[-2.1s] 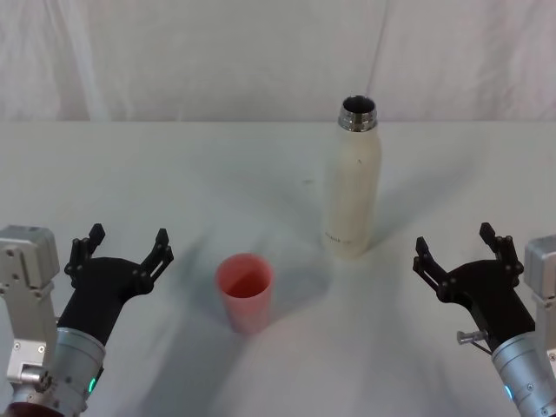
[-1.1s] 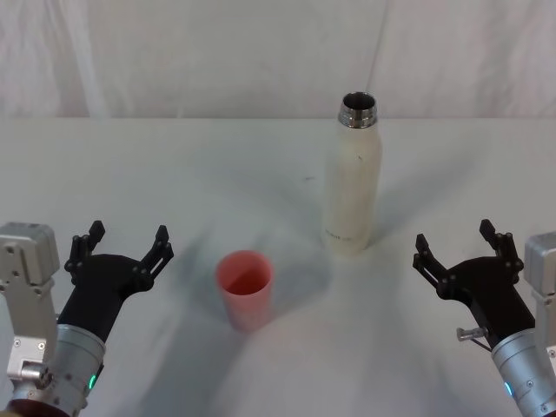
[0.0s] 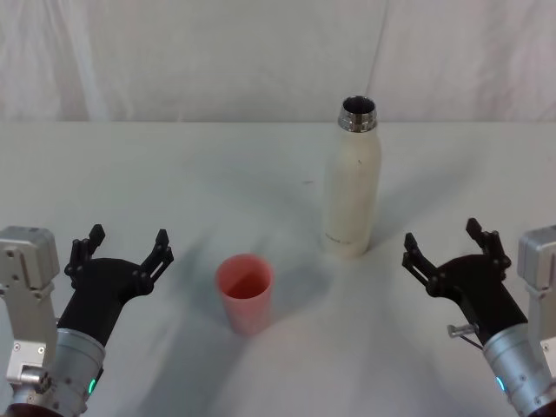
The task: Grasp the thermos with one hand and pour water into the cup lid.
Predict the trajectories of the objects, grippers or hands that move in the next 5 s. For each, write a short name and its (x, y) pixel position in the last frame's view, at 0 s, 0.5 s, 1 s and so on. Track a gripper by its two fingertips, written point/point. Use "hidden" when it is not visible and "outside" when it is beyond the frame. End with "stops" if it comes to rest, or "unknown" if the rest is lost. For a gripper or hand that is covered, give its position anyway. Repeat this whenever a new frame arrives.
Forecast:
robot's right gripper: (407, 228)/(465, 216) (374, 205)/(428, 192) (354, 194)/(407, 179) (339, 192)/(391, 174) (332, 183)/(383, 166) (322, 178)/(372, 160) (325, 175)/(374, 158) (324, 174)/(373, 157) (318, 172)/(367, 154) stops

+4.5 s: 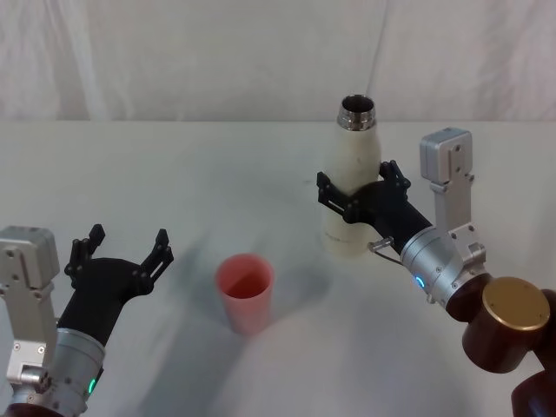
cream thermos bottle: (352, 180) (351, 178) (352, 172) (355, 160) (357, 154) (356, 155) (356, 155) (356, 155) (367, 163) (379, 170) (385, 178)
robot's right gripper: (318, 169)/(366, 152) (320, 170)/(366, 153) (319, 169)/(365, 152) (322, 146)/(371, 130) (323, 145)/(372, 129) (323, 145)/(372, 129) (322, 146)/(372, 129) (322, 146)/(372, 129) (322, 148)/(371, 127) (339, 163)/(388, 136) (347, 181)/(398, 149)

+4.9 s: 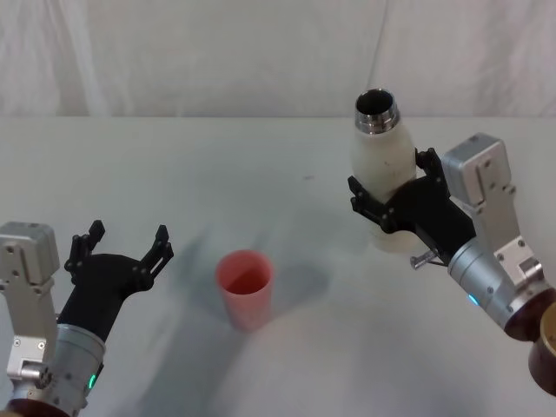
cream thermos bottle: (387, 175) (377, 189) (371, 199) (366, 206) (363, 209) (359, 212) (354, 215) (349, 217) (348, 220) stops
robot's right gripper: (348, 178)/(399, 147) (336, 198)/(384, 159) (331, 210)/(374, 166) (328, 219)/(363, 172) (326, 225)/(354, 177) (324, 230)/(346, 182) (320, 237)/(336, 189) (317, 242)/(329, 195) (317, 245)/(326, 198) (315, 248)/(320, 202) (315, 246)/(321, 201)

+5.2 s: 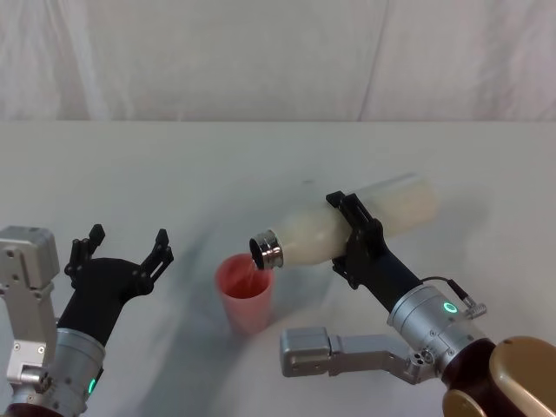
cream thermos bottle: (347, 224) (347, 224) (348, 222) (351, 219) (352, 216) (350, 214) (349, 209) (354, 200) (362, 191) (368, 184) (370, 182)
robot's right gripper: (315, 246)/(321, 201) (316, 248)/(320, 203) (314, 248)/(318, 203) (315, 245)/(321, 199) (319, 239)/(331, 193) (316, 236)/(330, 189) (310, 230)/(333, 180) (312, 206)/(353, 159) (317, 196)/(366, 158) (331, 184)/(382, 156) (335, 181)/(385, 157)

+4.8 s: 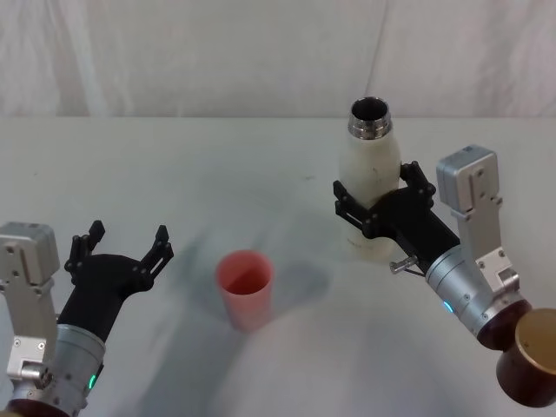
robot's right gripper: (334, 181)/(384, 157) (336, 180)/(385, 157) (334, 174)/(382, 153) (333, 171)/(381, 150) (329, 175)/(374, 152) (328, 181)/(373, 157) (327, 184)/(371, 161) (327, 185)/(374, 162) (332, 186)/(379, 163) (341, 186)/(389, 165) (348, 191)/(398, 170)

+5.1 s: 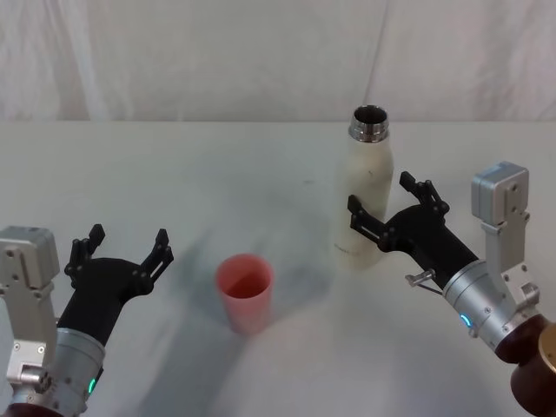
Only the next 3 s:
robot's right gripper: (349, 192)/(399, 171) (361, 202)/(413, 180) (379, 215)/(435, 193) (389, 231)/(447, 211) (395, 238)/(453, 219) stops

